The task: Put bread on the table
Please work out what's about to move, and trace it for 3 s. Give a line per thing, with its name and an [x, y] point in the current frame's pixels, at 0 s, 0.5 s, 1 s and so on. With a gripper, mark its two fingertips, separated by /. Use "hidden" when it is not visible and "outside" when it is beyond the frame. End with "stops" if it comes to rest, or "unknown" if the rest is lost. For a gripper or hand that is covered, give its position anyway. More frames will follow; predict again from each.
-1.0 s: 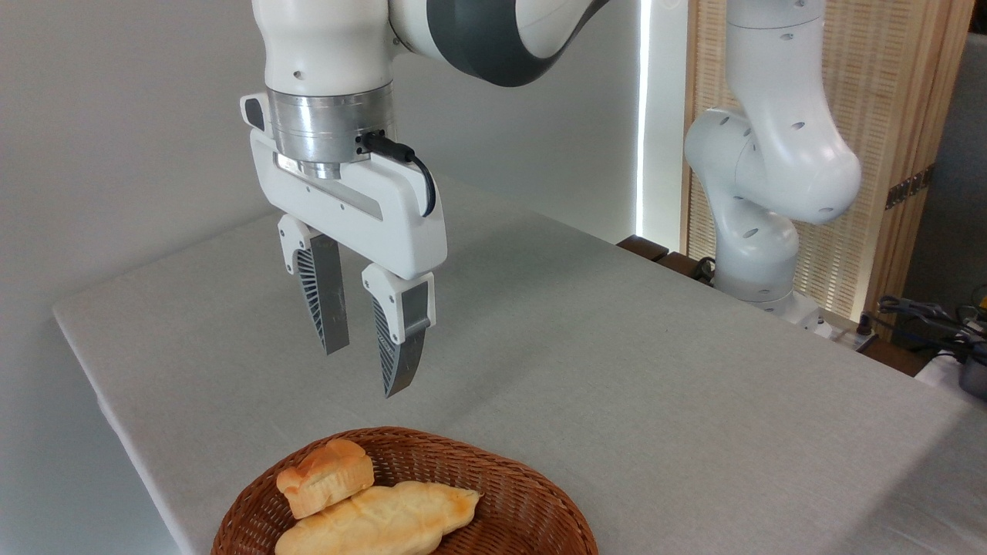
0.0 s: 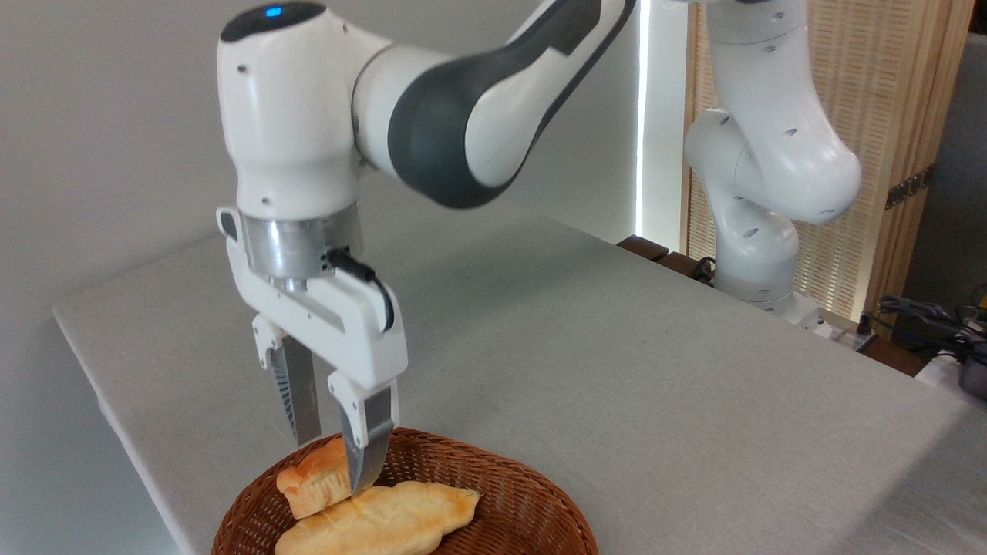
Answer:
small golden bread roll: [325, 476] [324, 481] [328, 473] [329, 432] [359, 408] [406, 395] [453, 382]
robot gripper: [307, 442]/[361, 492] [306, 461]/[356, 507] [313, 456]/[347, 488] [316, 413]/[345, 443] [343, 391]/[371, 419] [386, 381]/[416, 407] [429, 372]/[461, 396]

